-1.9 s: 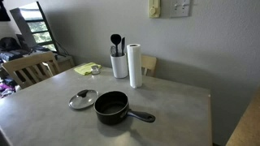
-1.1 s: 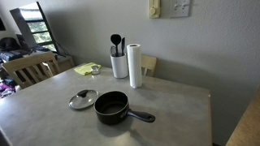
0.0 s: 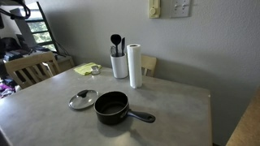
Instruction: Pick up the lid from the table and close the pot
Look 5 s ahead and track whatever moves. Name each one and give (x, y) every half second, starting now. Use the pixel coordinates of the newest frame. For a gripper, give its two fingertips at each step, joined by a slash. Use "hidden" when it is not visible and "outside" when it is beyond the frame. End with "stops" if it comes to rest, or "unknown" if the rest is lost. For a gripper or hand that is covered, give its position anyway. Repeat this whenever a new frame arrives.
gripper: (2, 73)/outside (22, 85)/(19, 74) (37, 75)/(33, 65) (39, 76)/(34, 67) (54, 82)/(44, 74) (60, 86)/(49, 79) (69, 91)/(59, 85) (85, 91)/(76, 85) (92, 93)/(84, 87) (89, 98)/(83, 92) (86, 96)/(83, 93)

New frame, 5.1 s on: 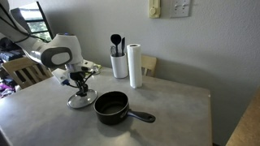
glass lid with black knob: (82, 99) (76, 93) (76, 81) (85, 77) (99, 81) (109, 85) (111, 90) (109, 96) (109, 100) (111, 99) (112, 99)
gripper: (85, 96)/(82, 93) (80, 90)/(76, 88) (77, 75)/(73, 74) (89, 70)/(82, 69) (104, 76)/(97, 75) (114, 80)/(107, 79) (117, 85)/(110, 83) (114, 92)/(107, 90) (112, 96)/(104, 94) (113, 95)/(106, 94) (116, 93)/(109, 93)

